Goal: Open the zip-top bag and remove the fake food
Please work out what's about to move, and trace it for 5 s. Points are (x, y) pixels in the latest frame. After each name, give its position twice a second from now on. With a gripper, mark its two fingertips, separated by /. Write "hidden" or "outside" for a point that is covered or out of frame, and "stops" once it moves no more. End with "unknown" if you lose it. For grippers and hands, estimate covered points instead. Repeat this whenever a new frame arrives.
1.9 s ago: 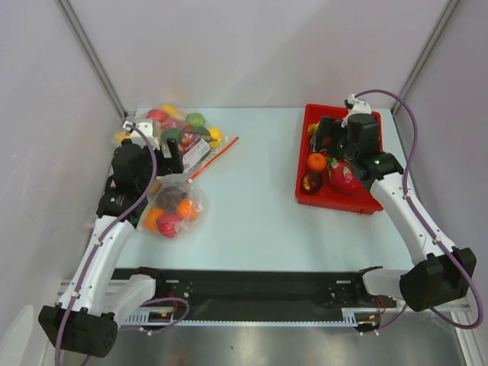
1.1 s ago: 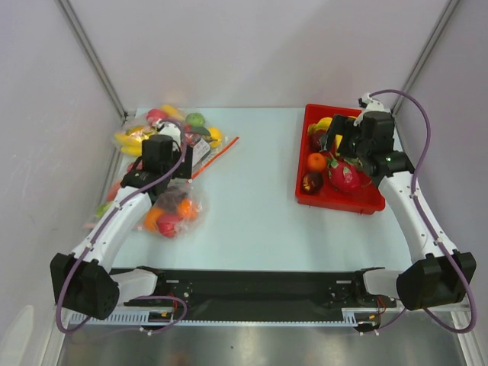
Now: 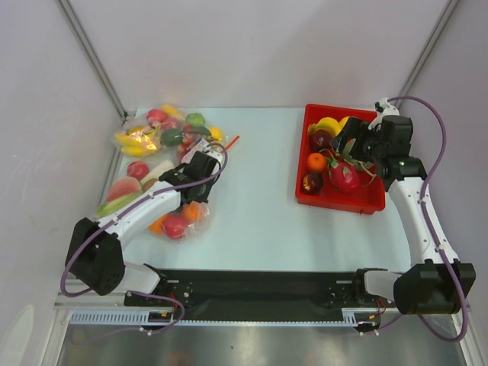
clear zip-top bag with blue zipper: (176, 211) (219, 222) (215, 227) (212, 233) (211, 235) (212, 237) (214, 237) (221, 231) (235, 218) (245, 216) (248, 221)
fake orange: (159, 222) (201, 229) (195, 230) (193, 235) (192, 236) (193, 240) (194, 242) (203, 236) (217, 221) (227, 217) (230, 224)
fake orange: (194, 211) (238, 222) (231, 229) (228, 237) (227, 239) (228, 240) (230, 239) (238, 233) (252, 221) (263, 219) (264, 217)
bunch of purple fake grapes: hidden (220, 213) (215, 218) (220, 218) (221, 218) (220, 220) (220, 220) (224, 218) (233, 213) (251, 221) (261, 225)
red fake apple: (175, 226) (218, 236) (208, 239) (204, 242) (202, 245) (204, 249) (207, 251) (218, 247) (232, 234) hidden (246, 226)
robot's left gripper: (200, 195)/(200, 195) (242, 204)/(242, 204) (235, 212)/(235, 212) (229, 225)/(229, 225) (231, 225)/(231, 225) (232, 224)/(232, 224) (231, 224)/(233, 225) (216, 200)/(235, 205) (210, 173)/(230, 179) (223, 172)/(239, 185) (238, 179)/(248, 195)
robot's right gripper: (332, 142)/(357, 148) (329, 146)/(352, 151) (269, 177)/(289, 174) (237, 190)/(254, 190) (224, 201)/(240, 202) (226, 203)/(235, 204) (228, 202)/(228, 202) (231, 187)/(231, 187) (234, 184)/(234, 184) (246, 188)/(246, 188) (254, 198)/(254, 198)

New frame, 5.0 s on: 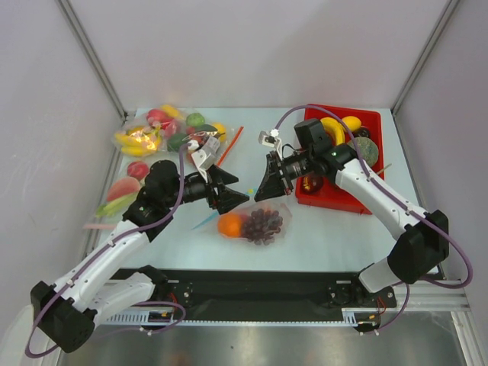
clear zip-top bag with blue zipper: (248, 221) (249, 223) (251, 223) (251, 223) (251, 223) (250, 223) (250, 223) (250, 220) (250, 217) (249, 214) (249, 209)
fake orange: (264, 217) (264, 217) (265, 217) (265, 217) (267, 218) (267, 218) (267, 217) (265, 214) (261, 212) (254, 211) (250, 212)
robot's left gripper: (238, 179)/(249, 196) (247, 186)/(252, 202) (250, 188)/(254, 202) (252, 192)/(254, 201) (254, 190)/(257, 203) (257, 199)/(258, 202) (255, 200)/(255, 200) (255, 200)/(255, 200) (251, 202)/(251, 202) stops
robot's right gripper: (255, 198)/(255, 198) (257, 202)/(257, 202) (256, 203)/(256, 203) (256, 204)/(256, 204) (256, 206)/(256, 206) (256, 206)/(256, 206) (258, 200)/(258, 200) (260, 197)/(260, 197) (265, 186)/(265, 186) (266, 181)/(266, 181) (268, 175)/(268, 175)

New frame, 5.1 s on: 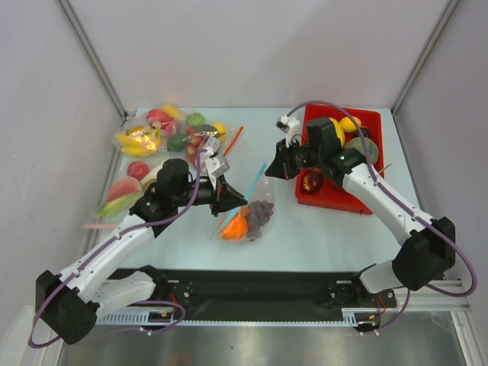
clear zip-top bag with blue zipper: (249, 208) (251, 201) (254, 194) (257, 187) (259, 186) (259, 191) (259, 194) stops
fake orange: (235, 226) (241, 218) (246, 210) (250, 202) (252, 200) (255, 201) (257, 201) (258, 202) (259, 205) (260, 208) (261, 211)
fake orange: (249, 213) (249, 210) hidden hidden hidden hidden hidden hidden hidden (245, 203) (245, 203)
bunch of purple fake grapes: (259, 217) (261, 208) (263, 200) (264, 193) (266, 193) (268, 196) (269, 197) (270, 198) (269, 198) (268, 197) (265, 196)
red fake apple: (242, 221) hidden (241, 217) (242, 212) (243, 210) (244, 210) (244, 210) (245, 210) (245, 211) (244, 213) (246, 217)
robot's left gripper: (247, 201)/(247, 201) (247, 201)/(247, 201) (246, 200)/(246, 200) (245, 200)/(245, 200) (249, 202)/(249, 202) (250, 202)/(250, 202) (250, 202)/(250, 202) (251, 203)/(251, 203) (246, 192)/(259, 207) (252, 178)/(267, 187) (256, 178)/(271, 185)
robot's right gripper: (268, 172)/(268, 172) (267, 161)/(267, 161) (268, 153)/(268, 153) (273, 145)/(273, 145) (278, 138)/(287, 136) (266, 146)/(277, 145) (271, 164)/(283, 163) (272, 169)/(280, 169) (271, 174)/(271, 174) stops

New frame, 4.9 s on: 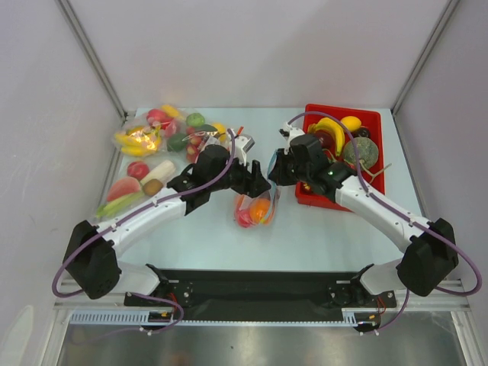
clear zip-top bag with blue zipper: (258, 197) (256, 196) (256, 194) (258, 189) (260, 188) (260, 189) (260, 190) (257, 199) (254, 207) (254, 212) (255, 212)
fake orange: (261, 210) (260, 211) (258, 210) (258, 206) (258, 203) (258, 206) (258, 208) (257, 211) (256, 220) (256, 222) (257, 225)
fake orange: (245, 203) (243, 203) (242, 203) (242, 201) (241, 198) (242, 198) (242, 198) (243, 199) (244, 196) (242, 194) (241, 191)
bunch of purple fake grapes: (265, 196) (263, 195) (262, 193) (260, 190) (259, 188) (259, 188) (259, 189) (258, 192) hidden hidden hidden
robot's left gripper: (255, 178)/(270, 186) (261, 181)/(270, 185) (266, 183)/(266, 183) (247, 176)/(247, 176) (233, 170)/(233, 170) (238, 172)/(238, 172) (240, 172)/(240, 172) (239, 182)/(239, 182) (238, 195)/(238, 195) (243, 197)/(243, 197) (245, 199)/(245, 199)
robot's right gripper: (270, 176)/(270, 176) (270, 176)/(270, 176) (270, 175)/(270, 175) (285, 171)/(285, 171) (294, 171)/(294, 171) (295, 171)/(307, 170) (274, 150)/(284, 148) (252, 189)/(261, 185) (246, 217)/(262, 211) (247, 227)/(269, 218) (245, 228)/(266, 217)

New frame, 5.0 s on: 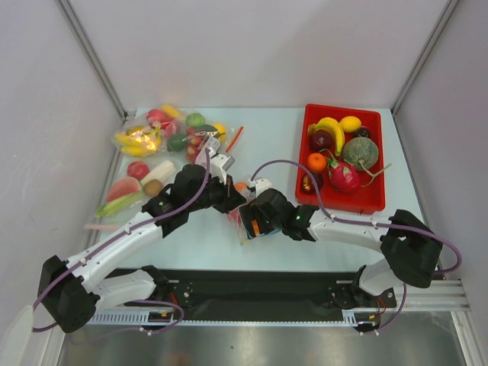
fake orange: (257, 225) (259, 220) (265, 208) (313, 183) (361, 188) (365, 193) stops
robot's right gripper: (245, 228)/(266, 217) (249, 220)/(268, 210) (258, 214)/(277, 202) (314, 177)/(337, 173) (354, 184)/(376, 190) (359, 187)/(381, 195) (360, 186)/(381, 194) (361, 184)/(386, 192) (359, 180)/(386, 189) (290, 172)/(309, 168) (254, 206)/(271, 198)

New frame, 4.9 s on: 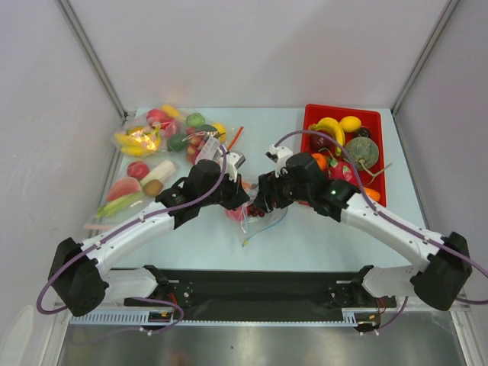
clear zip-top bag with blue zipper: (256, 208) (256, 206) (255, 206) (255, 204) (254, 204) (253, 203) stops
bunch of purple fake grapes: (262, 204) (261, 204) hidden hidden (258, 201) (258, 200) (257, 200) (255, 197) hidden hidden (255, 195)
robot's left gripper: (249, 198)/(249, 198) (248, 198)/(248, 198) (246, 201)/(246, 201) (243, 203)/(243, 203) (246, 201)/(246, 201) (245, 200)/(245, 200) (245, 199)/(245, 199) (244, 202)/(244, 202) (245, 206)/(245, 206) (240, 202)/(240, 202) (238, 197)/(238, 197)
robot's right gripper: (255, 203)/(270, 195) (252, 209)/(273, 198) (251, 210)/(267, 201) (251, 211)/(271, 202) (261, 206)/(261, 206) (265, 196)/(265, 196) (257, 202)/(266, 198) (248, 196)/(267, 188) (237, 194)/(249, 188) (251, 190)/(251, 190) (259, 193)/(260, 193)

